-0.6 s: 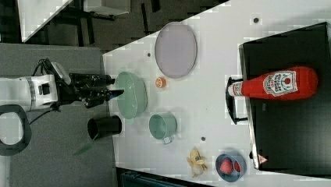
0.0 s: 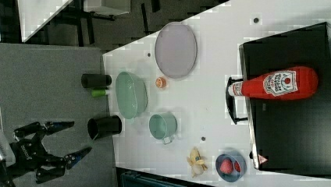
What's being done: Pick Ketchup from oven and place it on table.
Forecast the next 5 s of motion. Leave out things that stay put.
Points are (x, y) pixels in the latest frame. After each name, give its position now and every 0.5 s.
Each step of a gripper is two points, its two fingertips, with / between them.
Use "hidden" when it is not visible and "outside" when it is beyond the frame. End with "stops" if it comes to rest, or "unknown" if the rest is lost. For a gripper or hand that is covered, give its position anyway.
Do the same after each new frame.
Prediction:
red ketchup bottle: (277, 85) (277, 85) (277, 85) (277, 85) (277, 85) (274, 91) (271, 97) (203, 85) (116, 67) (145, 82) (175, 98)
black robot gripper: (74, 123)/(92, 148) (140, 108)/(154, 137) (206, 93)/(217, 127) (250, 80)/(258, 116) (267, 70)/(270, 104) (264, 77)/(267, 107) (260, 84)/(264, 111) (194, 74)/(204, 98) (108, 58)/(128, 81) (139, 75)/(156, 93) (171, 92)/(183, 106)

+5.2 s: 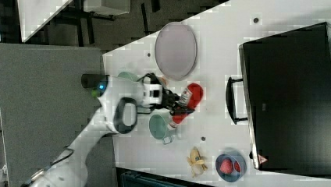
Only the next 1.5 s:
red ketchup bottle: (187, 104) (194, 108) (202, 112) (210, 116)
black robot gripper: (184, 99)/(194, 111) (152, 88)/(163, 103) (120, 78)/(133, 96) (88, 67)/(102, 89)

